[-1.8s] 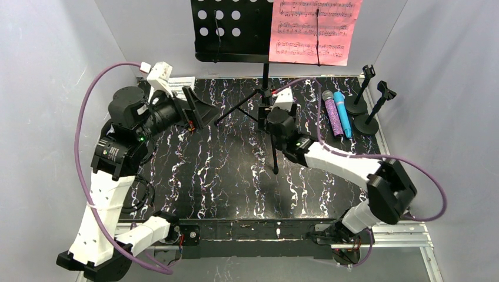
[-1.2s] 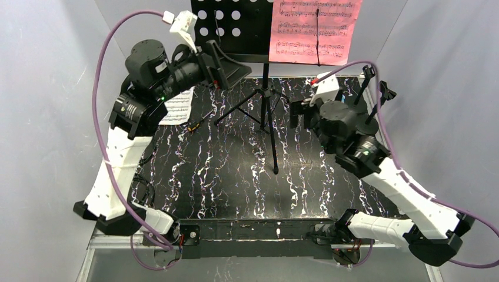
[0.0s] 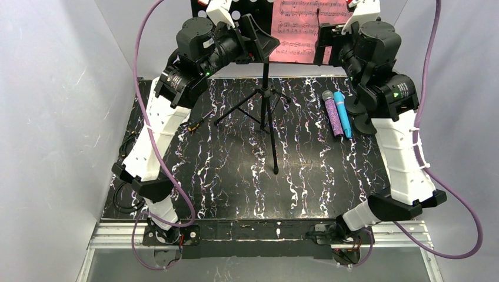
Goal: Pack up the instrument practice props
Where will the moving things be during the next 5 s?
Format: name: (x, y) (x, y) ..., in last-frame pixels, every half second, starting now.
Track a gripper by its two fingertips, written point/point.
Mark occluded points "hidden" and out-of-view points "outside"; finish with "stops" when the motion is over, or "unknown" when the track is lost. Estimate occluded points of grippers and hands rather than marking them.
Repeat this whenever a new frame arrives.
pink sheet music page: (313, 22) (313, 22) (312, 22) (309, 22) (298, 24) (267, 27) (222, 39) (192, 116) (203, 148) (213, 154) (201, 136)
robot's left gripper: (259, 43)/(278, 41) (264, 48)/(282, 44) (270, 49)/(285, 45) (278, 47)/(281, 47) (270, 50)/(270, 50) (238, 51)/(239, 51) (188, 66)/(189, 66) (154, 103)/(155, 103) (179, 139)/(179, 139) (197, 153)/(198, 153) (186, 123)/(186, 122)
robot's right gripper: (316, 43)/(347, 39) (304, 38)/(326, 34) (302, 37)/(317, 34) (306, 35)/(316, 33) (315, 33)/(315, 33) (317, 33)/(317, 33) (312, 33)/(318, 32) (310, 38)/(336, 32) (326, 59)/(358, 50) (324, 78)/(355, 68) (316, 86)/(345, 75)

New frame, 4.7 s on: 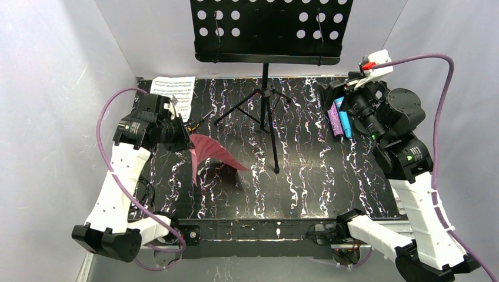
pink sheet music page: (212, 155) (192, 119) (182, 92) (176, 84) (182, 97) (173, 100) (178, 100) (183, 99) (182, 94) (191, 105) (175, 112)
robot's left gripper: (194, 147)/(194, 146) (173, 104)/(174, 104) (166, 82)/(166, 81) (156, 76)/(156, 75) (159, 102)/(159, 102) (155, 91)/(156, 91) (168, 113)/(168, 113) (168, 92)/(169, 91) (161, 80)/(161, 79) (170, 93)/(170, 92) (150, 96)/(150, 95)
robot's right gripper: (319, 83)/(348, 72) (314, 87)/(343, 76) (309, 90)/(337, 76) (307, 91)/(335, 77) (306, 92)/(334, 78) (288, 110)/(309, 90) (271, 140)/(282, 116) (267, 148)/(276, 123) stops

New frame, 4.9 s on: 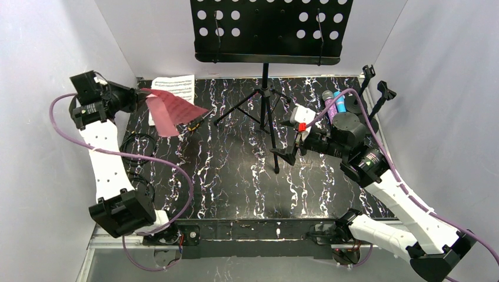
pink sheet music page: (172, 110) (197, 128) (209, 150) (203, 165) (203, 170) (203, 172) (203, 173) (201, 171) (197, 167) (193, 163) (190, 168)
robot's left gripper: (151, 93)/(151, 92) (172, 116)/(172, 116) (191, 134)/(191, 133) (194, 146)/(194, 145) (194, 151)/(194, 150) (192, 153)/(193, 152) (191, 154)/(191, 153) (190, 153)/(191, 153) (193, 161)/(193, 160) (193, 168)/(194, 168) (178, 156)/(178, 156)
robot's right gripper: (269, 149)/(279, 123) (273, 152)/(283, 126) (260, 161)/(266, 135) (243, 171)/(249, 147) (233, 180)/(239, 154) (231, 185)/(238, 159) (231, 183)/(238, 156) (227, 183)/(235, 156) (231, 157)/(241, 134) (218, 136)/(226, 113) (223, 150)/(229, 126)

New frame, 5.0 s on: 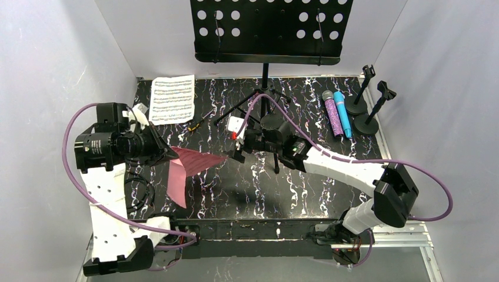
pink sheet music page: (190, 168) (207, 169) (216, 171) (219, 166) (222, 162) (212, 140) (185, 96) (174, 76) (183, 75) (178, 90) (175, 108)
robot's left gripper: (178, 156)/(179, 156) (191, 158)/(192, 157) (202, 161)/(203, 161) (216, 163)/(216, 163) (218, 159)/(219, 159) (196, 123)/(197, 122) (175, 70)/(175, 69) (165, 33)/(165, 32) (173, 51)/(173, 51) (164, 76)/(164, 75) (163, 101)/(163, 100)
robot's right gripper: (223, 151)/(229, 126) (225, 153)/(231, 129) (227, 168)/(232, 141) (231, 162)/(239, 140) (228, 145)/(238, 123) (251, 136)/(265, 112) (268, 142)/(283, 118) (264, 145)/(278, 122) (259, 146)/(270, 124) (262, 147)/(274, 125) (264, 148)/(275, 126)

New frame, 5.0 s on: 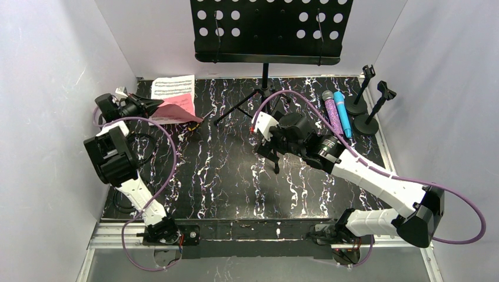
pink sheet music page: (175, 110) (172, 112) (171, 116) (170, 119) (170, 119) (170, 118) (170, 118) (171, 116) (172, 110) (172, 102) (174, 100)
robot's left gripper: (163, 101)/(163, 101) (160, 118)/(162, 114) (155, 139)/(163, 125) (166, 152)/(170, 137) (168, 149)/(169, 140) (168, 143)/(168, 142) (165, 143)/(165, 135) (166, 144)/(166, 137) (165, 132)/(165, 132) (167, 120)/(167, 120) (169, 123)/(169, 123)

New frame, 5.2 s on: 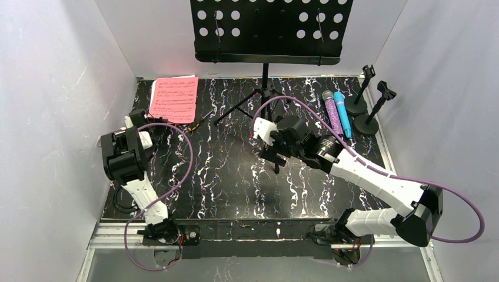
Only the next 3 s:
robot's left gripper: (166, 120)/(166, 119) (167, 120)/(167, 119) (164, 124)/(165, 111) (147, 126)/(157, 107) (127, 148)/(153, 136) (134, 170)/(162, 161) (146, 170)/(172, 164)
robot's right gripper: (273, 153)/(283, 130) (273, 153)/(283, 130) (278, 149)/(291, 126) (304, 148)/(325, 131) (328, 142)/(356, 136) (339, 146)/(368, 145) (344, 146)/(372, 149)

